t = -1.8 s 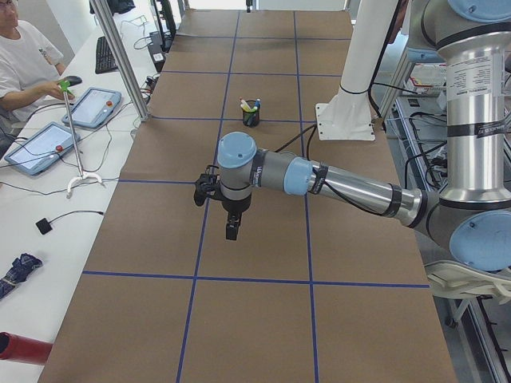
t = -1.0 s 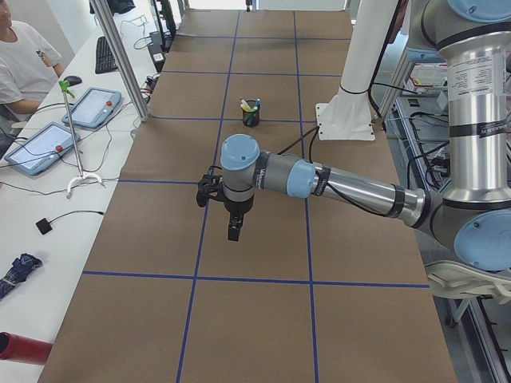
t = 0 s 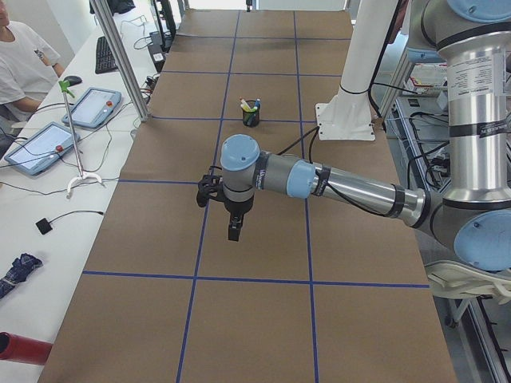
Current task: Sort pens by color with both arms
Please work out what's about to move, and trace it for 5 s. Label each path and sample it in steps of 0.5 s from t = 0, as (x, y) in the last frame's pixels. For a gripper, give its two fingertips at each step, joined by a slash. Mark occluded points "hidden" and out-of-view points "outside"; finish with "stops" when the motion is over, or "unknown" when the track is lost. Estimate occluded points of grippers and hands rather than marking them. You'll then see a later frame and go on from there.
robot's right gripper: (249, 12)/(251, 6) (249, 12)/(250, 7) (248, 13)/(249, 8) (249, 16)/(248, 12) (246, 30)/(245, 27) (248, 53)/(248, 51) (261, 78)/(259, 75) (265, 92)/(263, 89) (264, 97)/(262, 94) (258, 99)/(257, 96) (257, 100)/(255, 97)

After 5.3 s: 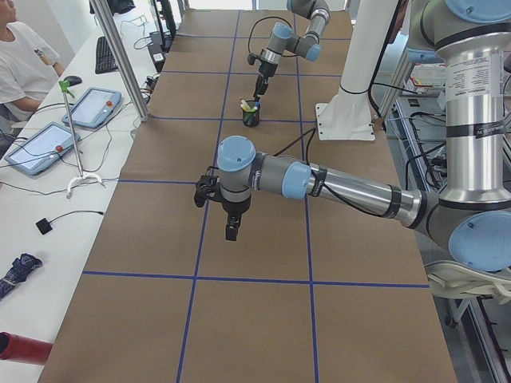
blue pen: (253, 112) (253, 112) (253, 111) (253, 103) (253, 94) (248, 87) (234, 81) (220, 75) (210, 78) (201, 84) (207, 91)
robot's right gripper: (256, 102)/(255, 98) (257, 103)/(256, 100) (257, 103)/(256, 101) (257, 101)/(257, 100) (255, 91)/(255, 90) (257, 75)/(256, 74) (252, 65)/(251, 64) (229, 64)/(229, 63) (210, 69)/(211, 68) (209, 80)/(210, 78) (214, 91)/(215, 89)

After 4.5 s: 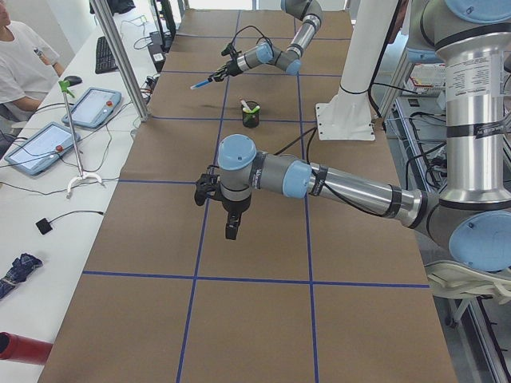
blue pen: (201, 84) (206, 91) (211, 98) (214, 104) (215, 105) hidden hidden (215, 105) stops
robot's left gripper: (233, 236)/(239, 211) (233, 236)/(239, 211) (233, 235)/(239, 210) (232, 233)/(239, 207) (232, 232)/(239, 207) (224, 202)/(229, 179) (223, 154)/(226, 135) (235, 123)/(239, 109) (235, 103)/(238, 91) (237, 102)/(241, 91) (243, 105)/(245, 97)
robot's right gripper: (209, 79)/(210, 78) (214, 90)/(215, 89) (219, 95)/(220, 93) (220, 96)/(221, 92) (222, 94)/(223, 89) (226, 83)/(227, 75) (226, 64)/(226, 55) (231, 37)/(229, 29) (241, 27)/(237, 20) stops

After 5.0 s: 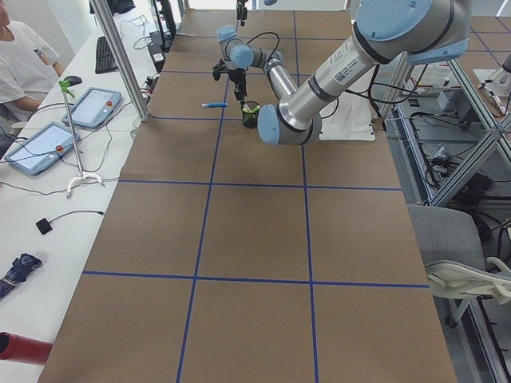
white marker with red cap: (248, 111) (248, 111) (248, 111) (248, 109) (246, 100) (244, 91) (230, 88) (207, 88) (195, 90) (190, 93) (193, 100)
robot's left gripper: (243, 105)/(245, 97) (242, 106)/(244, 99) (242, 105)/(244, 101) (241, 104)/(242, 102) (240, 98)/(241, 95) (239, 86)/(240, 83) (224, 75)/(225, 72) (202, 79)/(202, 76) (192, 81)/(193, 78) (191, 83)/(192, 80) (197, 94)/(197, 92)

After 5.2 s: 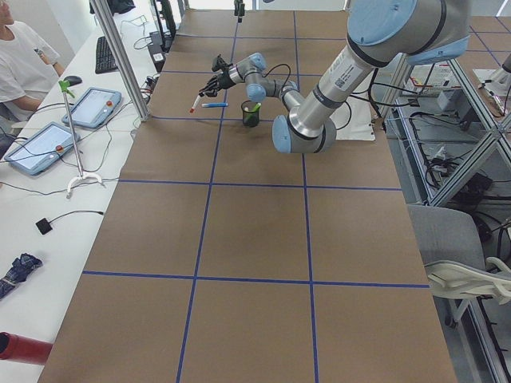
white marker with red cap: (196, 103) (196, 103) (196, 102) (196, 102) (202, 108) (209, 113) (210, 114) hidden hidden hidden hidden
robot's left gripper: (200, 95)/(200, 93) (201, 95)/(202, 93) (200, 96)/(201, 94) (200, 96)/(200, 93) (200, 99)/(202, 91) (200, 90)/(204, 79) (195, 84)/(200, 72) (191, 106)/(198, 92) (185, 134)/(192, 117) (180, 149)/(188, 130) (180, 150)/(189, 132)
robot's right gripper: (240, 22)/(236, 16) (240, 22)/(236, 15) (240, 21)/(236, 14) (240, 20)/(236, 14) (240, 20)/(236, 14) (239, 20)/(236, 14) (234, 20)/(232, 13) (229, 30)/(228, 24) (236, 60)/(236, 54) (256, 88)/(256, 81) (262, 98)/(260, 91)

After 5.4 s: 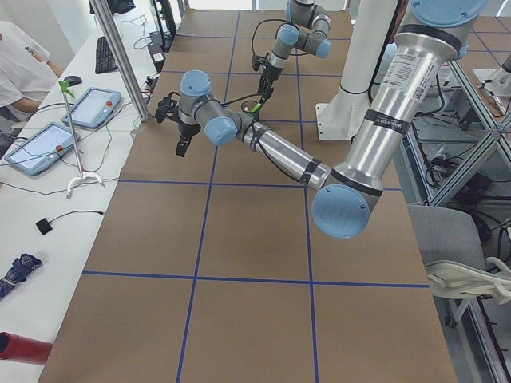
green pen: (252, 113) (252, 113) (252, 113) (252, 112) (252, 110) (253, 104) (253, 90) (254, 83) hidden hidden hidden
robot's right gripper: (261, 104)/(259, 96) (260, 108)/(258, 100) (260, 109)/(257, 102) (259, 108)/(257, 103) (258, 106)/(257, 104) (260, 95)/(259, 93) (264, 78)/(263, 76) (253, 76)/(252, 74) (222, 90)/(222, 88) (204, 103)/(204, 101) (206, 110)/(206, 108)

